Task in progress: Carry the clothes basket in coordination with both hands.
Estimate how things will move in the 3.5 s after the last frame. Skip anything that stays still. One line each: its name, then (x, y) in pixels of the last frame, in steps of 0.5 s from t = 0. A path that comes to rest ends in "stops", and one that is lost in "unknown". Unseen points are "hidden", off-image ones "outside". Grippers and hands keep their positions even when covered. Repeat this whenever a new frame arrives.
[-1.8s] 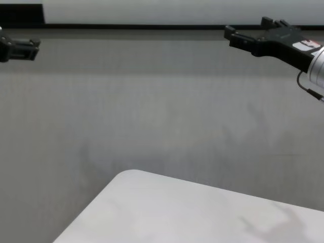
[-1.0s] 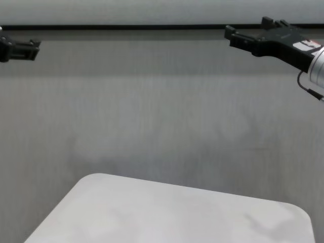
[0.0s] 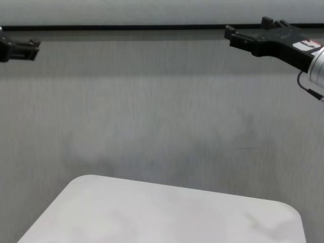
robot's left gripper: (10, 15) (10, 15) (17, 83) (22, 124) (21, 121) (20, 119) stops
robot's right gripper: (246, 29) (246, 29) (238, 73) (229, 127) (229, 124) stops

